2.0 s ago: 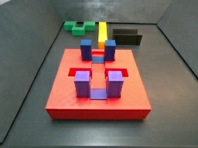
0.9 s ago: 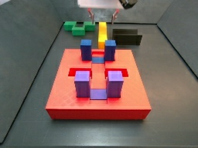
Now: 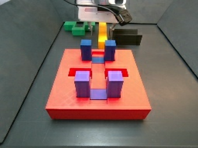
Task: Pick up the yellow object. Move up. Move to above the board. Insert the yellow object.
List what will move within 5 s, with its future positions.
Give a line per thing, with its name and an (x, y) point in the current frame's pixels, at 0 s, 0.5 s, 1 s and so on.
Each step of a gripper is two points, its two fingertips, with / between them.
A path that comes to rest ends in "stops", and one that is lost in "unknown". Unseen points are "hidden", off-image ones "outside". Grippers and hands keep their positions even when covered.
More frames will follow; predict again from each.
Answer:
yellow rectangular bar: (103, 35) (101, 35) (100, 35) (99, 35) (100, 35) (100, 25) (100, 4) hidden hidden hidden hidden
gripper: (109, 35)/(92, 35) (105, 36)/(95, 35) (103, 36)/(96, 36) (102, 36)/(95, 36) (103, 36)/(96, 36) (103, 27)/(95, 26) outside outside outside outside outside

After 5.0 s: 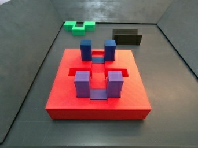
yellow rectangular bar: hidden (89, 2) (85, 17) (96, 29) (103, 35) (107, 37) (112, 38) (108, 45) (104, 51) (101, 55) (99, 59)
gripper: outside outside (95, 12)/(75, 12) (104, 28)/(86, 28) (104, 35)/(87, 35) (113, 36)/(97, 36) (115, 36)/(99, 36) (110, 47)/(96, 47) (109, 49)/(94, 48) (107, 52)/(92, 51) (105, 55)/(90, 54)

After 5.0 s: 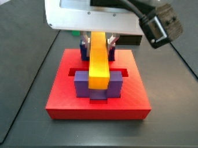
yellow rectangular bar: (99, 59) (99, 66) (99, 74) (99, 75) stops
gripper: (105, 55)/(90, 54) (104, 62)/(90, 61) (104, 69)/(91, 69) stops

